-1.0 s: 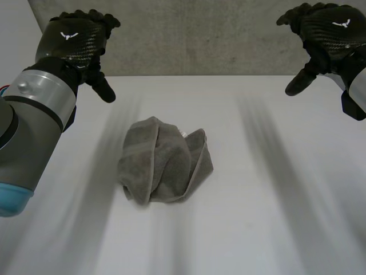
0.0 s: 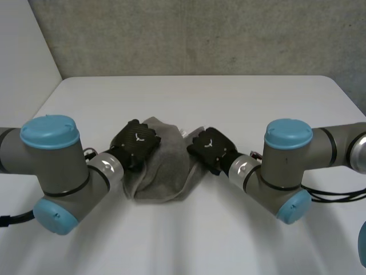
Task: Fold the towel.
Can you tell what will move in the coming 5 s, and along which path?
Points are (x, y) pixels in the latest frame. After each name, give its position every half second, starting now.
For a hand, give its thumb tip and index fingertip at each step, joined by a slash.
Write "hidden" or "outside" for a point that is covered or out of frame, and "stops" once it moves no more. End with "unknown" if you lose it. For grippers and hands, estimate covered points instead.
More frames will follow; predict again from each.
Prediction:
gray towel: (165, 161) (175, 131) (185, 102) (192, 83) (186, 108) (180, 133) (176, 154) (183, 154) (190, 155) stops
left robot hand: (142, 164)/(159, 140) (132, 118)/(145, 98) (123, 72)/(132, 56) (115, 44)/(122, 29) (112, 88)/(125, 63) (109, 133)/(128, 97) (108, 170)/(133, 129) (115, 179)/(142, 147) (122, 188)/(151, 166) (126, 203)/(146, 187) (141, 201)/(161, 184)
right robot hand: (205, 164)/(189, 150) (231, 114)/(218, 99) (257, 64)/(247, 48) (275, 33)/(266, 16) (261, 75)/(244, 56) (247, 117)/(223, 96) (240, 152)/(212, 130) (264, 156)/(244, 140) (288, 161)/(275, 150) (292, 164)/(279, 152) (291, 165)/(278, 153)

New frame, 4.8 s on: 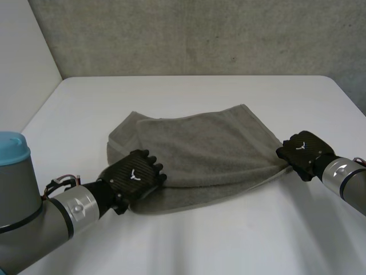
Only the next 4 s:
gray towel: (190, 158) (190, 158) (191, 147) (202, 131) (198, 68) (193, 126) (201, 148) (200, 149) (198, 151)
left robot hand: (136, 202)/(164, 178) (148, 201)/(157, 192) (127, 175)/(134, 168) (82, 116)/(92, 101) (71, 45)/(78, 33) (110, 139)/(117, 124) (82, 160)/(91, 143) (89, 152)/(99, 127) (96, 145)/(107, 110)
right robot hand: (291, 165)/(278, 153) (291, 165)/(278, 153) (296, 156)/(283, 141) (327, 94)/(313, 78) (326, 36)/(318, 22) (274, 139)/(263, 123) (314, 159)/(297, 143) (311, 155)/(292, 127) (307, 151)/(286, 110)

